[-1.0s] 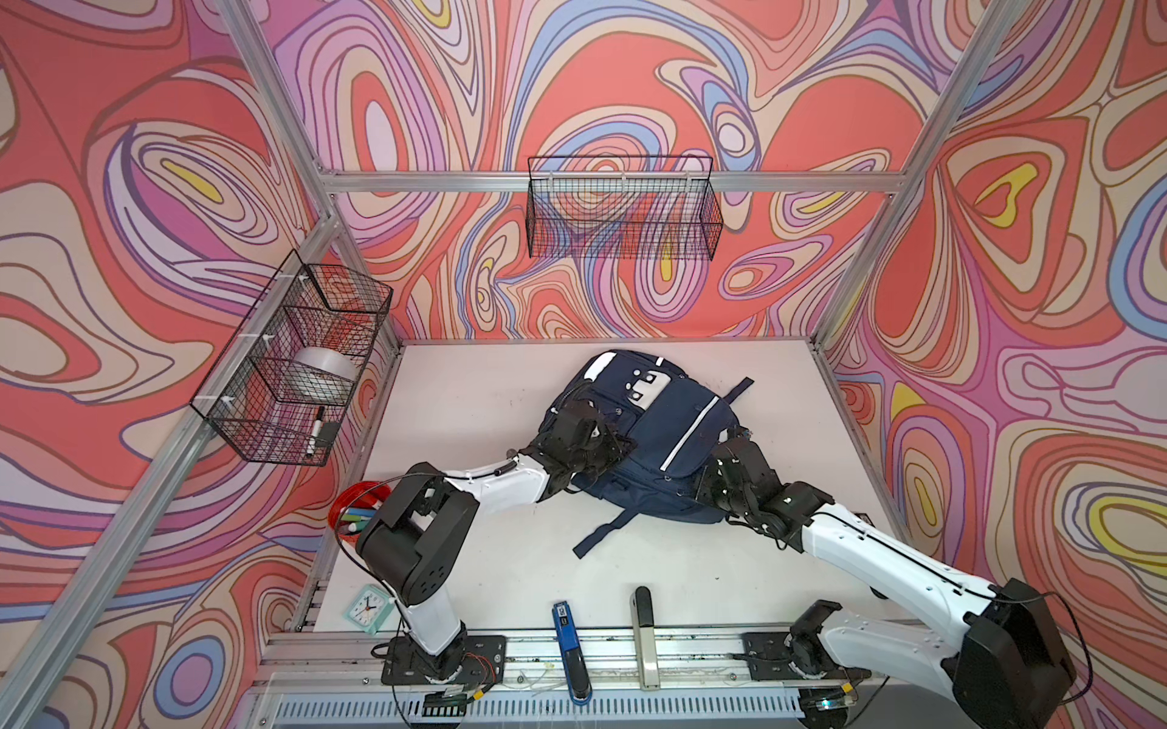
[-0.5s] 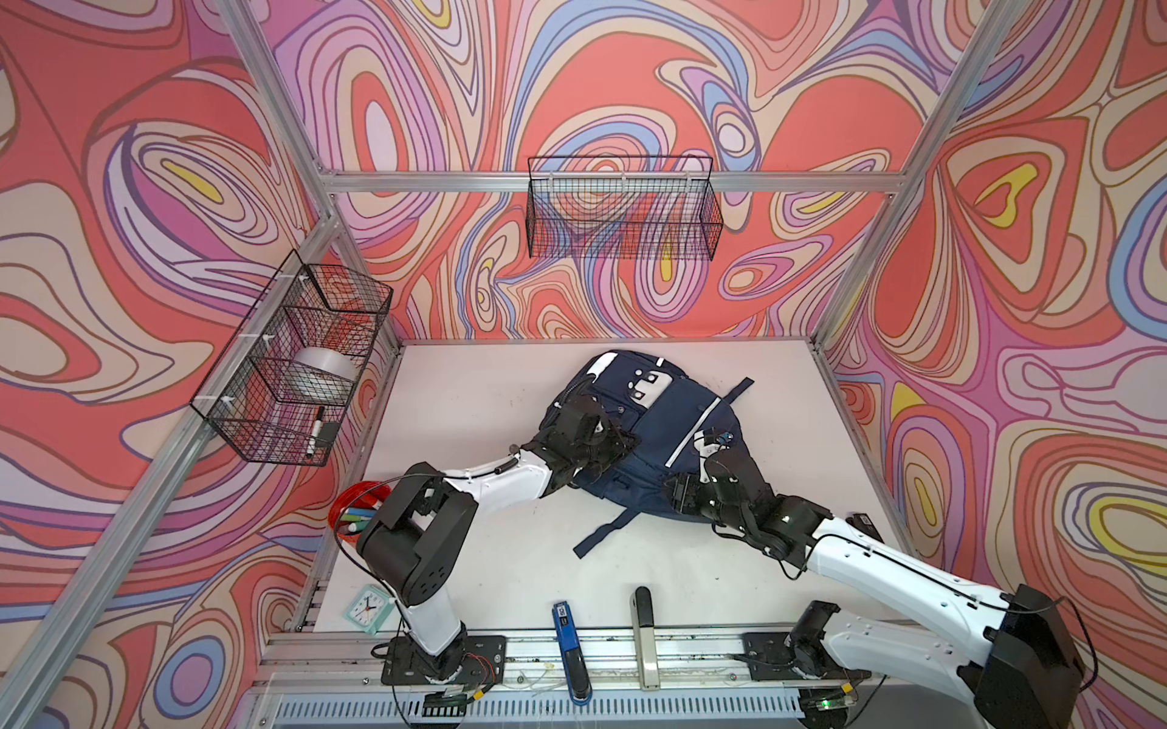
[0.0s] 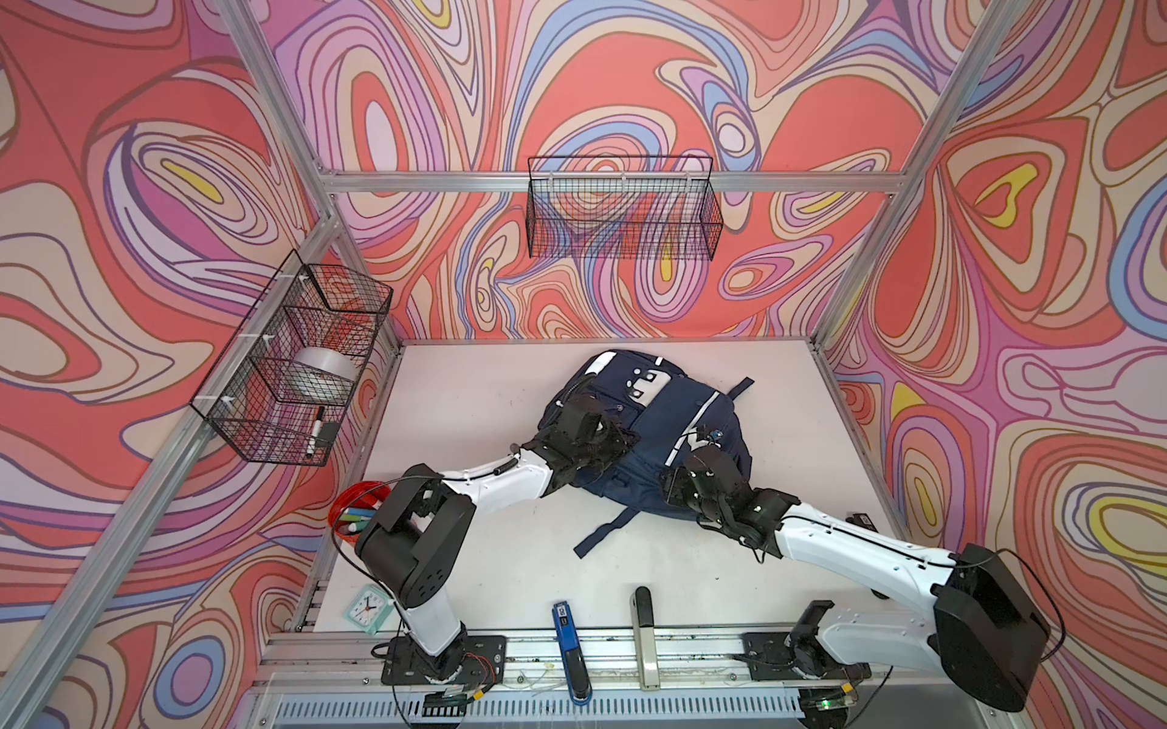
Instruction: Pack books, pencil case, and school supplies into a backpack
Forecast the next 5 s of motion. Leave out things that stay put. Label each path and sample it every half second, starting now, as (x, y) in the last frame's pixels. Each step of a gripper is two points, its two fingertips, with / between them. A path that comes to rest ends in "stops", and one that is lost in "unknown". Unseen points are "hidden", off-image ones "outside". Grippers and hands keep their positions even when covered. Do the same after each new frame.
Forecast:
navy blue backpack: (644, 436) (642, 436) (638, 437) (638, 437) (634, 434) (627, 434) (607, 434) (601, 435) (595, 437) (574, 436) (570, 437)
left gripper: (629, 436)/(631, 445) (629, 436)/(631, 445) (625, 437)/(627, 447) (622, 439)/(624, 448) (618, 437)/(620, 447) (605, 432)/(609, 441) (615, 465)/(618, 474) (611, 471)/(615, 480) (586, 470)/(589, 479) (538, 455)/(539, 464) (521, 438)/(522, 447)
right gripper: (671, 476)/(667, 487) (677, 474)/(673, 485) (691, 472)/(689, 483) (695, 467)/(693, 477) (713, 457)/(711, 468) (695, 467)/(693, 477) (645, 483)/(645, 494) (661, 474)/(661, 485) (678, 448)/(680, 457) (647, 452)/(650, 463) (613, 479)/(617, 490)

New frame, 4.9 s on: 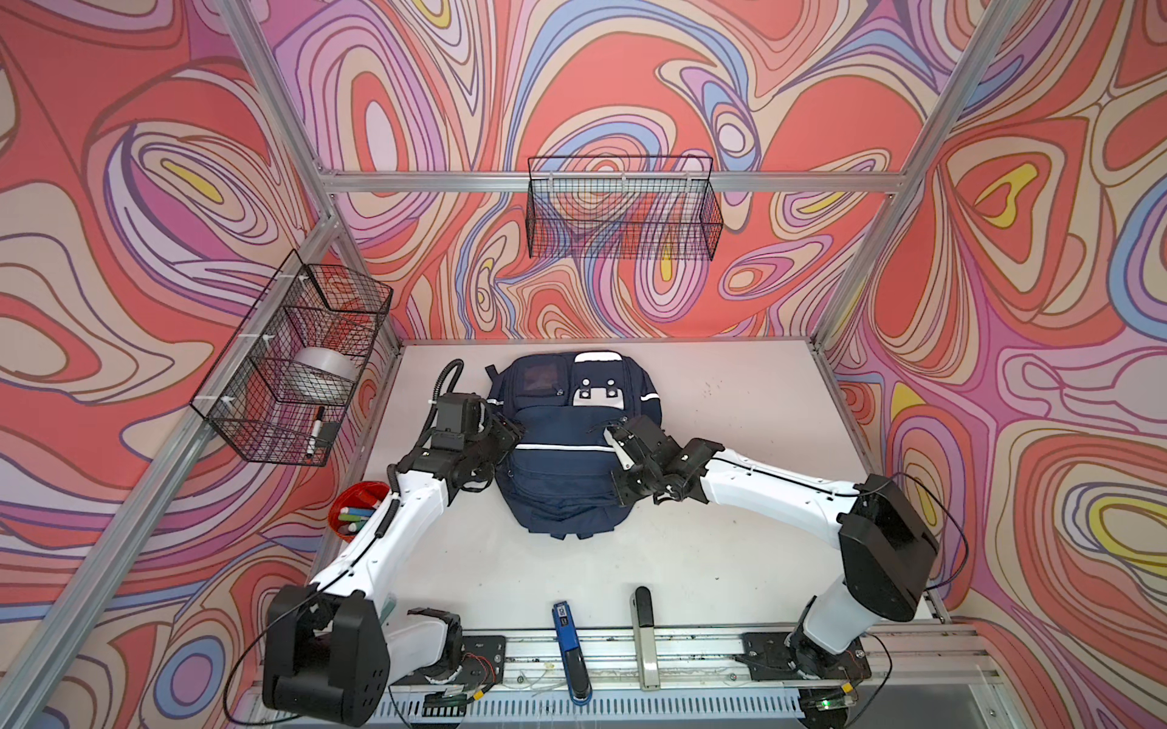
left gripper: (516, 430)/(516, 439) (542, 468)/(545, 477) (550, 465)/(554, 474) (556, 463)/(562, 472) (558, 463)/(563, 472) (554, 437)/(561, 452) (511, 436)/(524, 448) (477, 448)/(494, 456) (475, 457)/(493, 462) (477, 451)/(496, 454) (478, 448)/(496, 452)
right gripper: (618, 479)/(622, 490) (594, 479)/(598, 490) (597, 480)/(600, 491) (611, 472)/(615, 483) (616, 448)/(620, 457) (636, 426)/(640, 438) (686, 421)/(688, 439) (722, 432)/(721, 452) (732, 429)/(727, 452) (736, 422)/(730, 447) (738, 417)/(734, 444)

